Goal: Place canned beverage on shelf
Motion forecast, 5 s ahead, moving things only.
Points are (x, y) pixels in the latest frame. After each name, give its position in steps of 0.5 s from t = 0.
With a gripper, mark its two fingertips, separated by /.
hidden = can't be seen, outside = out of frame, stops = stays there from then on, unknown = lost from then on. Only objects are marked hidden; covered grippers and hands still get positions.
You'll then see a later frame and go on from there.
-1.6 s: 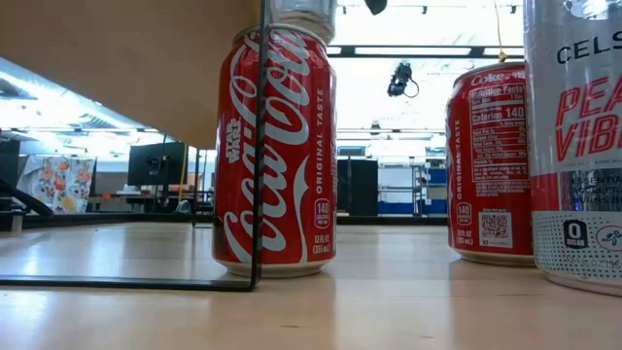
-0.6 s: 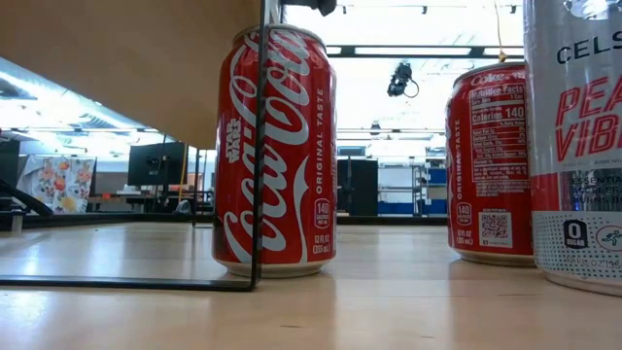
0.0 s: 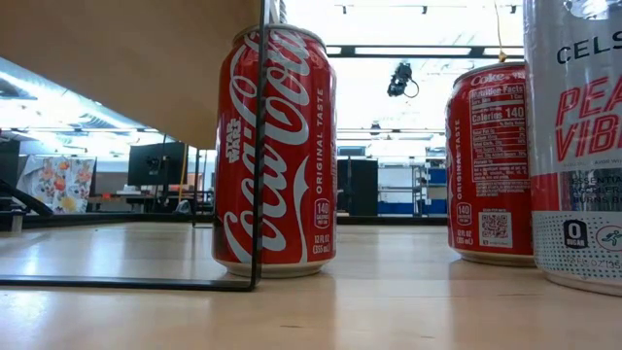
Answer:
black robot gripper: outside outside outside (257, 12)/(273, 21) (254, 6)/(270, 14) (259, 5)/(276, 16) (273, 16)/(294, 30) (278, 21)/(301, 33) (279, 20)/(300, 32) (278, 18)/(298, 31) outside

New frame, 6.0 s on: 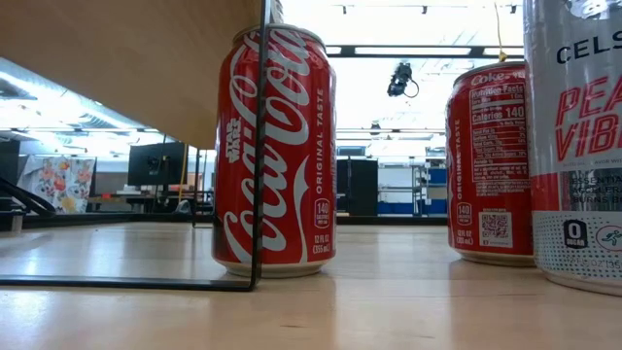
black robot gripper: outside outside outside outside outside outside (302, 54)/(314, 60) (321, 72)/(331, 77) (340, 90)/(348, 93) (362, 106)/(369, 108) (398, 114)/(406, 114)

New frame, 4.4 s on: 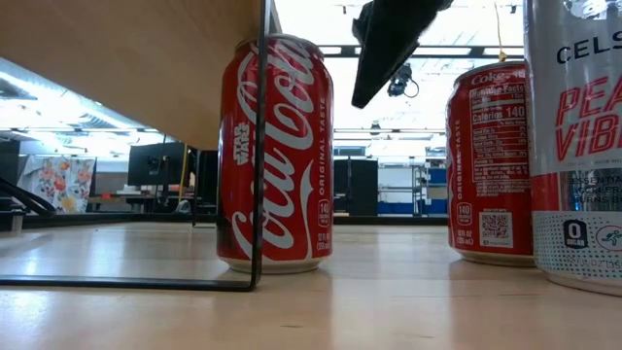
white Celsius Peach Vibe can: (589, 131) (589, 131) (589, 131) (589, 131) (589, 131) (589, 131) (589, 132) (596, 132) (604, 129) (573, 117) (498, 123)
red Coke can with nutrition label: (503, 164) (503, 164) (503, 164) (503, 164) (503, 164) (503, 164) (503, 164) (503, 164) (501, 164) (482, 165) (460, 166)
black robot gripper: (355, 104)/(362, 107) (391, 112)/(398, 113) (426, 121)/(435, 119) (420, 77)/(428, 76) (403, 19)/(410, 19) (488, 18)/(524, 15) (515, 23)/(597, 14) (535, 16)/(619, 5) (549, 25)/(618, 13) (529, 33)/(584, 30) (473, 63)/(505, 65)

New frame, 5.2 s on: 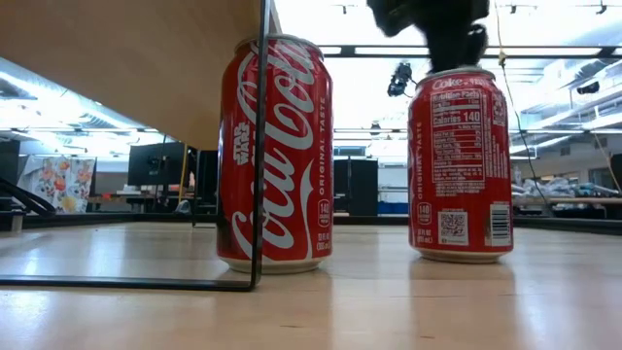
white Celsius Peach Vibe can: (459, 141) (404, 161) (399, 165) (399, 165) (398, 165) (398, 165) (397, 163) (396, 160) (394, 158) (387, 159) (382, 159)
black robot gripper: (442, 97)/(472, 92) (391, 110)/(431, 107) (385, 122)/(425, 115) (372, 76)/(388, 85) (396, 50)/(398, 65) (424, 107)/(435, 113) (420, 108)/(433, 114) (415, 108)/(430, 116) (410, 107)/(424, 116) (384, 107)/(399, 118) (356, 112)/(378, 122)

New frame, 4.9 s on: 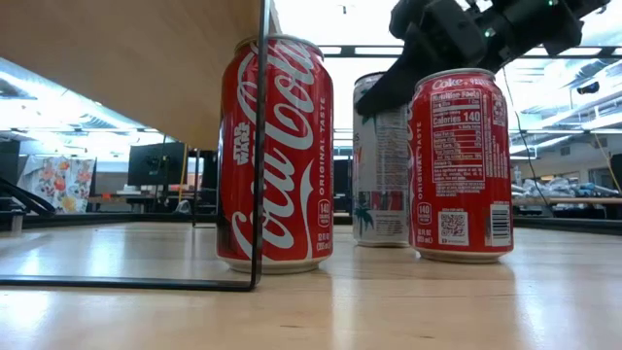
white Celsius Peach Vibe can: (382, 159) (383, 159) (382, 157) (366, 114) (340, 41) (299, 6) (269, 3) hidden hidden hidden hidden
black robot gripper: (357, 111)/(378, 122) (355, 107)/(378, 117) (355, 90)/(378, 103) (338, 40)/(363, 59) outside outside outside outside outside outside outside

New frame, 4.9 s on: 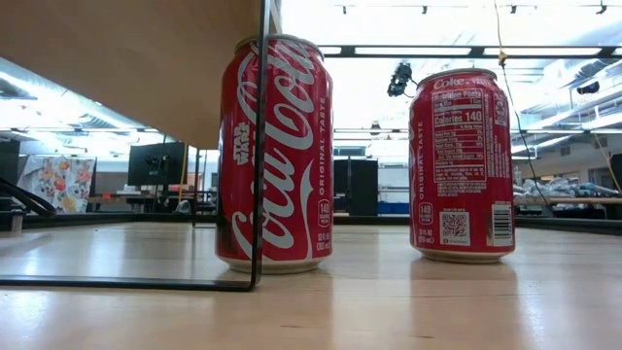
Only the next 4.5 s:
black robot gripper: outside outside (271, 8)/(280, 14) (309, 17)/(313, 23) (310, 12)/(314, 19) (306, 7)/(311, 13) (305, 3)/(310, 10) (304, 3)/(309, 10) (318, 5)/(322, 23) (334, 66)/(339, 74)

